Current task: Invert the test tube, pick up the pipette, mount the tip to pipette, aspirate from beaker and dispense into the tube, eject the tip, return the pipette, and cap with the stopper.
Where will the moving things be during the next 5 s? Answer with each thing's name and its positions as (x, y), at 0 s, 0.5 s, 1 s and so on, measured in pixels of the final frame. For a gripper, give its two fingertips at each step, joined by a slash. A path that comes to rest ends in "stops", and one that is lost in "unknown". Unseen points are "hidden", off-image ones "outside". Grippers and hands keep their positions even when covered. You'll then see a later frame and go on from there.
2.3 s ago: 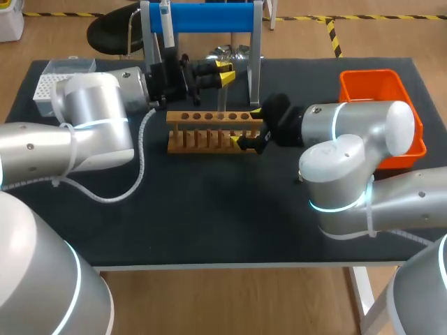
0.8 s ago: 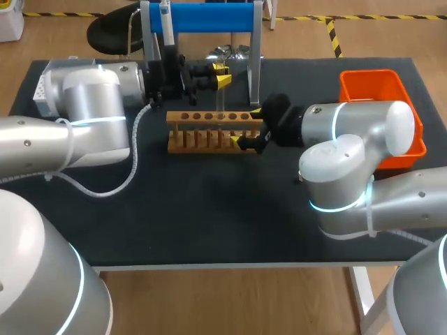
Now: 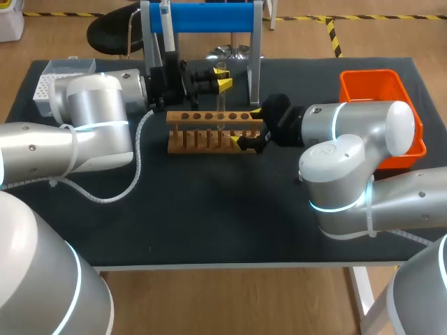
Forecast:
clear glass test tube: (221, 96) (220, 101) (219, 104) (219, 105) (219, 106) (219, 107) stops
robot's left gripper: (230, 74)/(232, 79) (228, 79)/(230, 83) (227, 81)/(229, 86) (227, 83)/(229, 87) (227, 85)/(229, 89) (227, 85)/(229, 90) (223, 80)/(232, 99) (202, 68)/(213, 88) (176, 67)/(189, 87) (151, 66)/(168, 83) (74, 69)/(100, 79)

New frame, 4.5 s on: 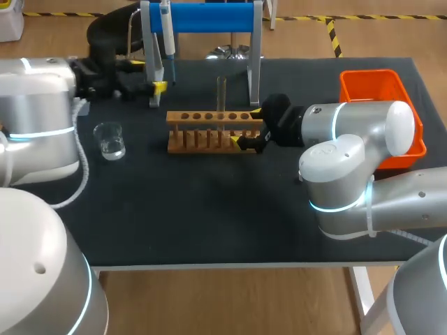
robot's left gripper: (151, 66)/(168, 83) (74, 69)/(100, 79) (51, 72)/(81, 80) (47, 71)/(78, 77) (47, 72)/(78, 77) (47, 67)/(77, 73) (49, 69)/(79, 74) (52, 72)/(75, 76) (59, 73)/(76, 75) (63, 76)/(75, 77) (62, 75)/(74, 77)

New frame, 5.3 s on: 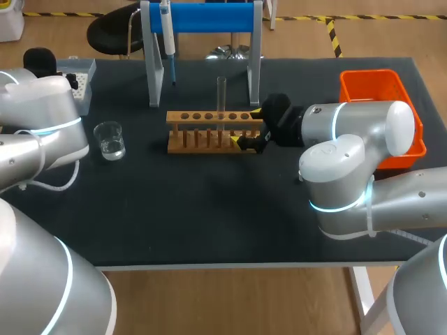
robot's left gripper: (62, 74)/(74, 76) (63, 74)/(74, 75) (65, 74)/(73, 75) (65, 74)/(73, 76) (66, 75)/(73, 76) (68, 75)/(70, 76) (68, 73)/(70, 73) (67, 67)/(69, 68) (65, 59)/(67, 59) (72, 47)/(74, 48) (73, 45)/(75, 47)

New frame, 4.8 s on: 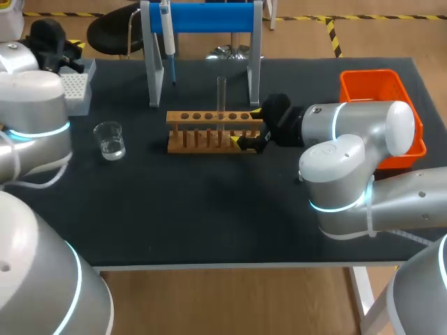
blue pipette tip: hidden hidden hidden (164, 96) (179, 98) (195, 99) (198, 100) (204, 105) (215, 113) (219, 117) (219, 117)
robot's left gripper: (81, 44)/(83, 45) (73, 45)/(75, 47) (132, 61)/(134, 63) (169, 85)/(169, 88) (198, 89)/(198, 91) (204, 89)/(204, 91) (204, 89)/(205, 91) (208, 93)/(208, 95) (225, 103)/(225, 106) stops
robot's right gripper: (231, 139)/(248, 117) (231, 139)/(248, 117) (231, 139)/(248, 117) (231, 139)/(248, 117) (231, 139)/(248, 117) (230, 138)/(246, 115) (232, 144)/(243, 118) (243, 136)/(243, 108) (248, 135)/(242, 107) (240, 137)/(237, 108) (226, 137)/(221, 108)

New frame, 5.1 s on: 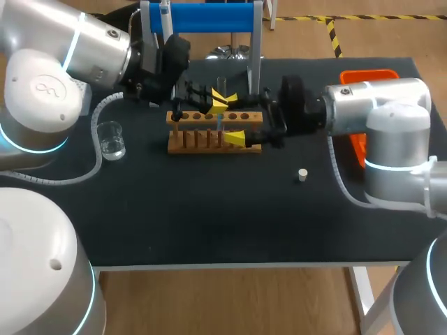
blue pipette tip: (219, 117) (219, 117) (219, 116) (219, 116) (244, 122) (286, 133) (328, 144) (338, 147) (342, 148) stops
robot's left gripper: (227, 105)/(227, 107) (227, 105)/(227, 107) (227, 105)/(227, 107) (226, 103)/(226, 106) (226, 98)/(227, 114) (225, 92)/(228, 121) (225, 92)/(228, 121) (225, 92)/(228, 121) (223, 88)/(226, 118) (152, 55)/(170, 78) (134, 39)/(159, 56)
robot's right gripper: (223, 136)/(218, 107) (212, 131)/(208, 103) (205, 124)/(202, 108) (203, 120)/(203, 118) (213, 123)/(213, 121) (258, 135)/(258, 133) (310, 149)/(310, 147) (326, 154)/(325, 152) stops

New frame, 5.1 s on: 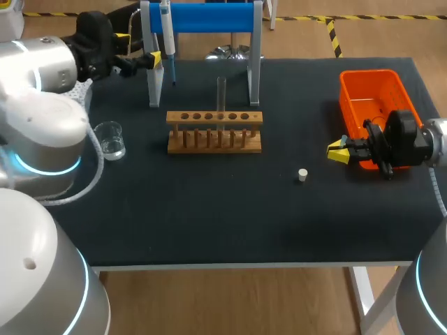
robot's left gripper: (132, 38)/(158, 53) (132, 29)/(163, 38) (142, 22)/(176, 28) (151, 22)/(185, 26) (158, 22)/(181, 24) (161, 22)/(178, 23) (159, 20)/(174, 22) (159, 20)/(173, 21) (160, 18)/(174, 19) stops

